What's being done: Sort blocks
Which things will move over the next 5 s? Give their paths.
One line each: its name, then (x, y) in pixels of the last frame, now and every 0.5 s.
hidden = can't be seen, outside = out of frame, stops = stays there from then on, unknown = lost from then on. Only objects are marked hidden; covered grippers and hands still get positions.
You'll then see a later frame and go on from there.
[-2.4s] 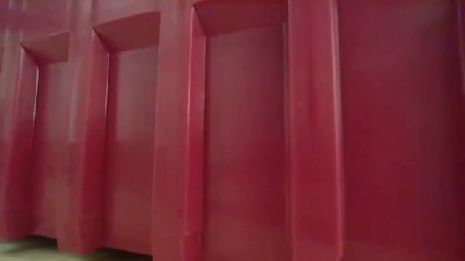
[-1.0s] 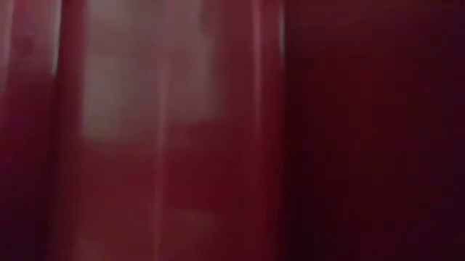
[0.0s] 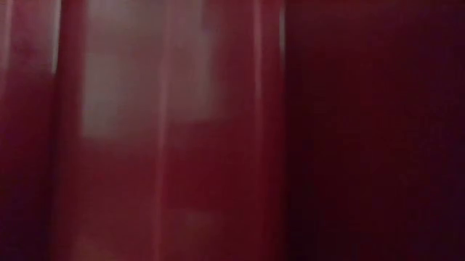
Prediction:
red ribbed plastic bin: (232, 130) (232, 130) (232, 130) (232, 130) (232, 130) (232, 130) (235, 127) (239, 123) stops

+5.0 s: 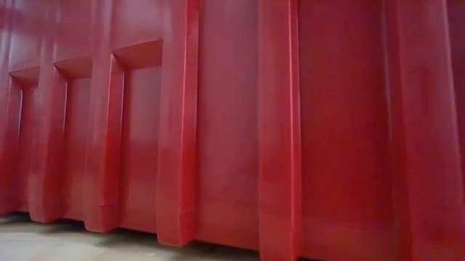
red ribbed plastic bin: (240, 123) (240, 123) (240, 123) (237, 126) (235, 128) stops

